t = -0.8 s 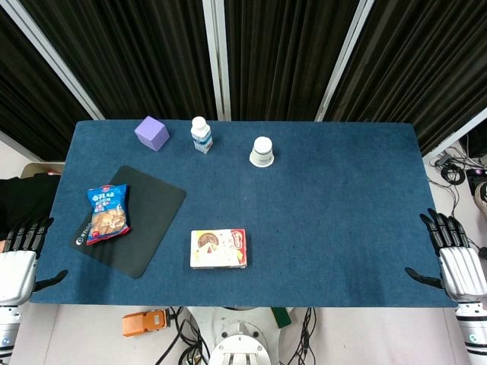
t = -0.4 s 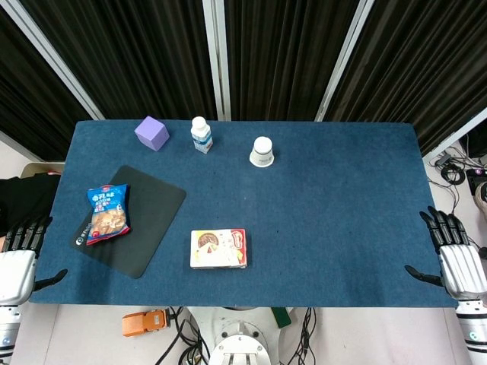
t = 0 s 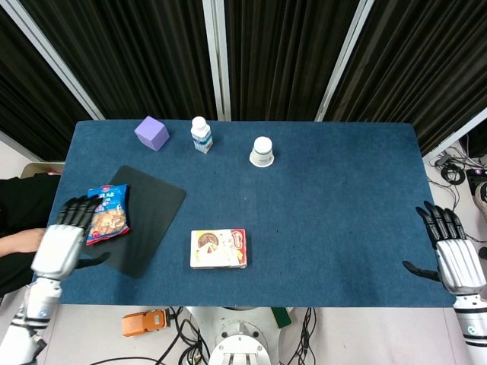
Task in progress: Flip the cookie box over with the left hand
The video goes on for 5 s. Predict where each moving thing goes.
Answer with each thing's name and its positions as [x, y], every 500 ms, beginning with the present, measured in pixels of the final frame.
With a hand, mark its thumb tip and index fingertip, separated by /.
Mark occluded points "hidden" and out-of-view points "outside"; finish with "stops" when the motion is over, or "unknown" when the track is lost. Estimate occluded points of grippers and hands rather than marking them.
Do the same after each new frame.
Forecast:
cookie box: [218, 249] [218, 249] [218, 249] [218, 249] [218, 249] [219, 239] [230, 218] [231, 207] [223, 206] [214, 204] [204, 204]
left robot hand: [110, 254]/[103, 198] [182, 259]/[193, 208] [226, 269]/[247, 221] [235, 273]/[255, 225] [232, 270]/[248, 226] [234, 258]/[247, 215] [243, 234]/[248, 189] [242, 220]/[239, 176] [232, 220]/[229, 177] [222, 220]/[214, 172] [208, 222]/[203, 169]
right robot hand: [403, 262]/[416, 207] [404, 262]/[418, 207] [406, 263]/[421, 209] [407, 264]/[422, 210] stops

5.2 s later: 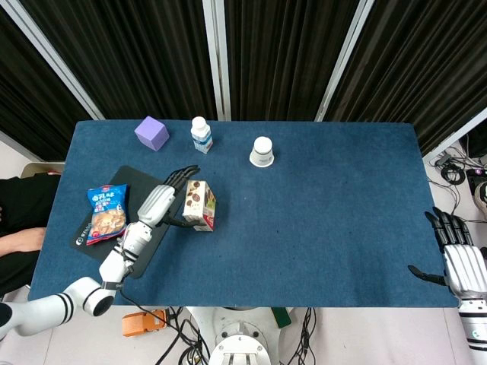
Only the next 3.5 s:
cookie box: [199, 205] [201, 206] [201, 206] [202, 206] [210, 206] [237, 203] [244, 207] [245, 209]
left robot hand: [201, 223]/[200, 170] [200, 230]/[215, 179] [204, 228]/[219, 177] [204, 224]/[215, 176] [208, 219]/[215, 183] [232, 216]/[234, 180] [236, 221]/[239, 187] [230, 224]/[233, 182]
right robot hand: [409, 266]/[425, 212] [409, 265]/[426, 211] [410, 265]/[427, 211] [412, 265]/[429, 212] [413, 266]/[431, 213] [414, 266]/[432, 212] [417, 267]/[436, 213] [418, 266]/[437, 213]

